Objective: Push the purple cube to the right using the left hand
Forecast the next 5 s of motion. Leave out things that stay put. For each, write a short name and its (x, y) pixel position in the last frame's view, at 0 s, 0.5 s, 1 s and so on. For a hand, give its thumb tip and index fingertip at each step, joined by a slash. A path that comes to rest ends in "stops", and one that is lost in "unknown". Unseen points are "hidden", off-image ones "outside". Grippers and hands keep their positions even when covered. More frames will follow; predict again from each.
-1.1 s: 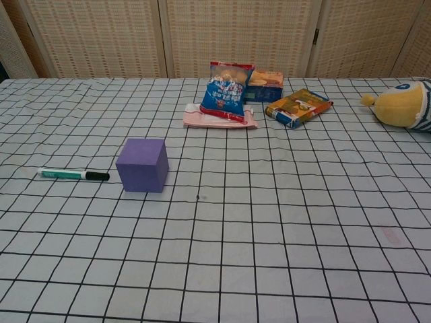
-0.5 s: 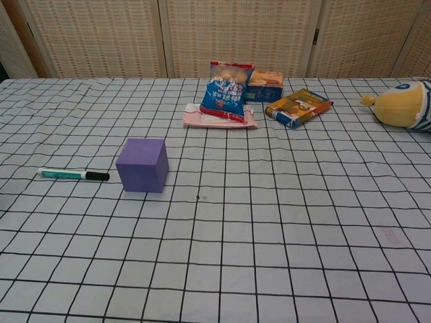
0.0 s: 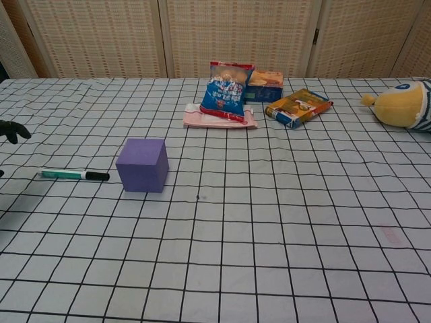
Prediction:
purple cube: (143, 165) (143, 165) (143, 165) (143, 165) (143, 165) (143, 165) (143, 165) (159, 166) (189, 171) (218, 176) (246, 181)
green marker with black cap: (73, 174) (73, 174) (73, 174) (73, 174) (73, 171) (73, 159) (79, 152) (100, 156) (130, 159) (161, 164) (189, 168)
left robot hand: (2, 172)/(29, 137) (35, 170)/(57, 143) (53, 180)/(73, 157) (57, 177)/(67, 167) (56, 175)/(63, 165) (55, 167)/(62, 154) (62, 159)/(70, 147) (86, 161)/(94, 150) (116, 164)/(125, 153) (143, 167)/(153, 157) (167, 170)/(178, 159)

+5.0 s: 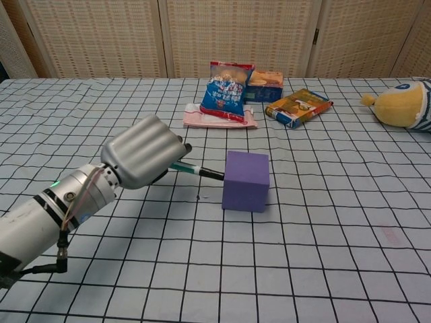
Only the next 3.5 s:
purple cube: (246, 181) (282, 186) (306, 187) (316, 187) stops
green marker with black cap: (189, 168) (225, 178) (250, 181) (251, 166) (125, 141) (68, 154) (64, 165) (62, 168)
left robot hand: (167, 170)/(178, 159) (203, 177)/(215, 167) (230, 180)/(242, 170) (229, 165)/(241, 154) (104, 147)/(112, 135) (49, 161)/(57, 149) (44, 174)/(59, 158) (17, 144)/(34, 113)

